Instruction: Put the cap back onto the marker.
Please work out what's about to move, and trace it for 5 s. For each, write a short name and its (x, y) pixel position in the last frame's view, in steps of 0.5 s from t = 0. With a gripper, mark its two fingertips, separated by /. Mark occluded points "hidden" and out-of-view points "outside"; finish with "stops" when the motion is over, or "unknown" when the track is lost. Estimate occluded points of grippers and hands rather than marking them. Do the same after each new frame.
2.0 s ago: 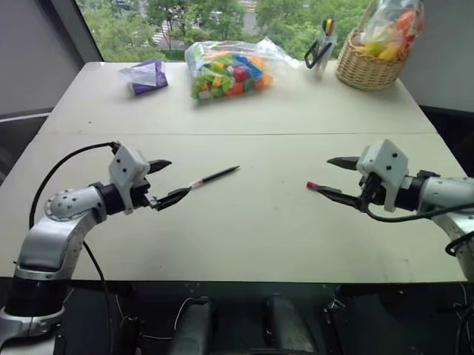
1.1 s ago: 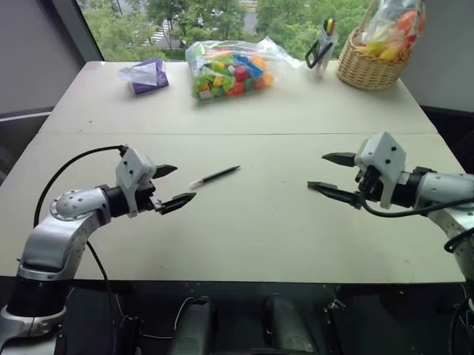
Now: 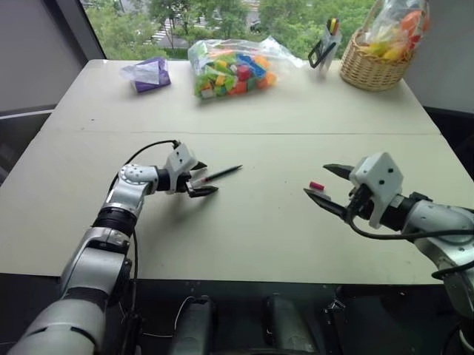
black marker: (215, 176) (215, 176) (214, 175) (209, 172) (208, 175) (206, 178) (204, 180) (228, 185) (236, 186) stops
red marker cap: (315, 185) (315, 185) (315, 185) (315, 185) (315, 185) (315, 185) (313, 187) (295, 176) (277, 185) stops
left gripper: (207, 166)/(218, 189) (212, 167)/(221, 186) (212, 173)/(215, 178) (209, 171)/(211, 175) (207, 174)/(209, 178) (205, 177)/(207, 181) (204, 177)/(206, 183) (226, 183)/(227, 188) (233, 184)/(235, 189) stops
right gripper: (323, 166)/(303, 189) (324, 166)/(304, 188) (326, 164)/(306, 185) (329, 169)/(310, 187) (321, 172)/(306, 189) (313, 176)/(302, 191) (307, 185)/(304, 189) (289, 173)/(287, 178) (270, 182)/(270, 188) stops

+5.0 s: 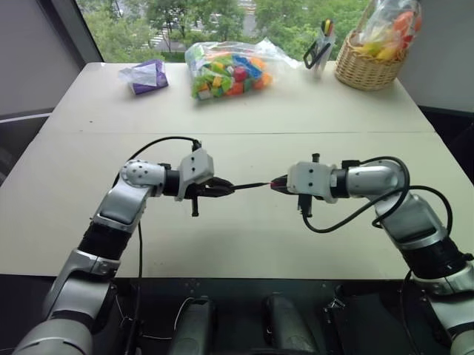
red marker cap: (278, 184) (277, 184) (280, 184) (283, 185) (282, 187) (280, 188) (278, 189) (273, 189) (271, 191) stops
right gripper: (271, 181)/(270, 187) (270, 181)/(270, 187) (273, 181)/(272, 187) (276, 183)/(275, 188) (275, 184)/(274, 190) (273, 186)/(273, 191) (270, 187)/(269, 193) (266, 186)/(265, 192) (263, 188)/(263, 194) stops

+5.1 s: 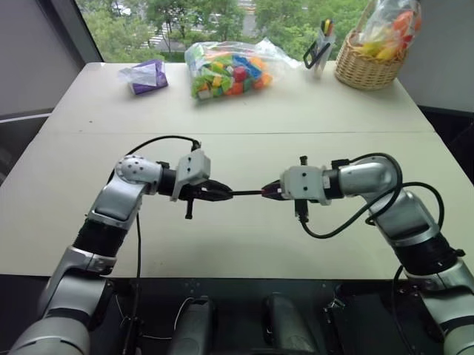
black marker: (236, 193) (233, 192) (231, 192) (232, 192) (233, 189) (232, 189) (232, 191) (196, 194) (150, 198) (116, 202) (123, 200)
red marker cap: (269, 192) (266, 190) (264, 191) (265, 190) (266, 187) (266, 186) (265, 189) (222, 185) (167, 180) (126, 177) (133, 178)
left gripper: (233, 191)/(233, 196) (230, 190)/(230, 195) (228, 190)/(229, 195) (229, 189)/(229, 195) (230, 187)/(230, 192) (230, 187)/(230, 192) (231, 189)/(231, 194) (195, 194)/(197, 197) (149, 200)/(153, 202) (114, 204)/(121, 205) (122, 202)/(131, 204)
right gripper: (262, 189)/(261, 195) (259, 187)/(259, 194) (257, 188)/(257, 194) (258, 187)/(258, 193) (259, 184)/(259, 191) (259, 184)/(259, 191) (258, 186)/(258, 192) (253, 174)/(251, 191) (248, 159)/(243, 186) (246, 151)/(238, 184) (248, 154)/(242, 187)

